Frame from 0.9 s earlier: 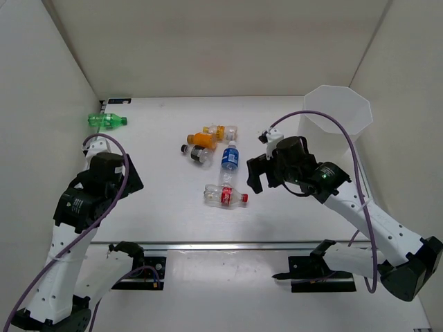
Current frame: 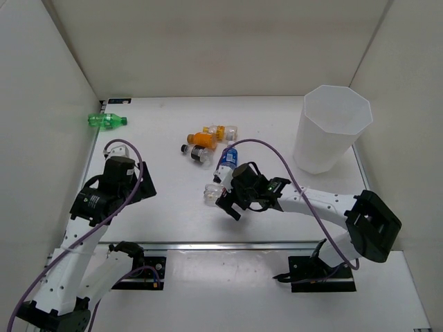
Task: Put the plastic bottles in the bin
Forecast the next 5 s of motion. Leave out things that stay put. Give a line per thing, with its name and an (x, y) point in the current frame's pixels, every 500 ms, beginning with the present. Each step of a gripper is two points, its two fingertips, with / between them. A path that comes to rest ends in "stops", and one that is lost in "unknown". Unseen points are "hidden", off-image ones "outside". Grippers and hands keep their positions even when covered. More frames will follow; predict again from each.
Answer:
clear bottle with red label: (225, 196) (216, 198) (211, 165) (310, 104) (331, 127) hidden hidden hidden hidden hidden hidden
clear bottle with black label: (197, 154) (197, 154) (197, 154) (197, 154) (197, 154) (197, 153) (191, 153) (199, 144) (273, 101) (302, 90) (300, 89)
robot's left gripper: (126, 195)/(152, 186) (131, 197)/(156, 189) (133, 199)/(158, 191) (146, 191)/(169, 183) (167, 168)/(187, 157) (187, 159)/(204, 146) (188, 163)/(202, 151) (191, 146)/(204, 138) (296, 90)/(311, 91) (289, 107)/(302, 111) (291, 107)/(304, 112)
robot's right gripper: (228, 211)/(240, 191) (225, 211)/(233, 193) (221, 200)/(223, 194) (322, 97)/(330, 95) (330, 110)/(359, 111) (332, 129)/(363, 131) (338, 142)/(369, 146) (330, 168)/(360, 172) (291, 198)/(317, 193) (306, 123)/(334, 121) (291, 101)/(313, 100)

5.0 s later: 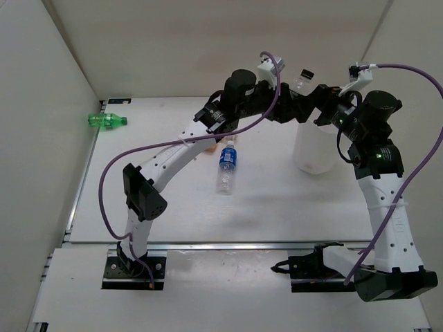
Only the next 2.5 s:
clear bottle with black label: (300, 89) (294, 97) (295, 107) (295, 150) (298, 191) (308, 195)
robot's left gripper: (290, 106)/(303, 112) (281, 114)/(293, 118) (291, 121)/(303, 127) (283, 119)/(302, 128) (230, 117)/(247, 119) (222, 132)/(243, 134)
robot's right gripper: (290, 101)/(312, 100) (308, 86)/(329, 85) (288, 86)/(304, 87) (301, 82)/(304, 82) (323, 67)/(323, 67) (292, 95)/(318, 93)

